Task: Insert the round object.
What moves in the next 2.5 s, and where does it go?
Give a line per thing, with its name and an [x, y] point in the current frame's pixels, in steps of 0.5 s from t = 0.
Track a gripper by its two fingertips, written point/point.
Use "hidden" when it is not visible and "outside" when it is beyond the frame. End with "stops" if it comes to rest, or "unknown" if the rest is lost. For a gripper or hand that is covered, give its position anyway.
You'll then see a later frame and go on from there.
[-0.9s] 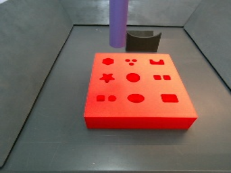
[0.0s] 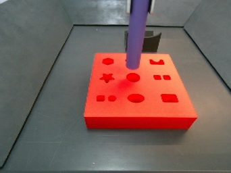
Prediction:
purple cylinder: [138, 31] [142, 41] [141, 47] [137, 52] [134, 62] [132, 69]
gripper: [148, 12]/[128, 12] [155, 25]/[136, 25] [152, 32]/[133, 31] [147, 36]/[129, 35] [144, 47]/[127, 46] [142, 56]/[125, 55]

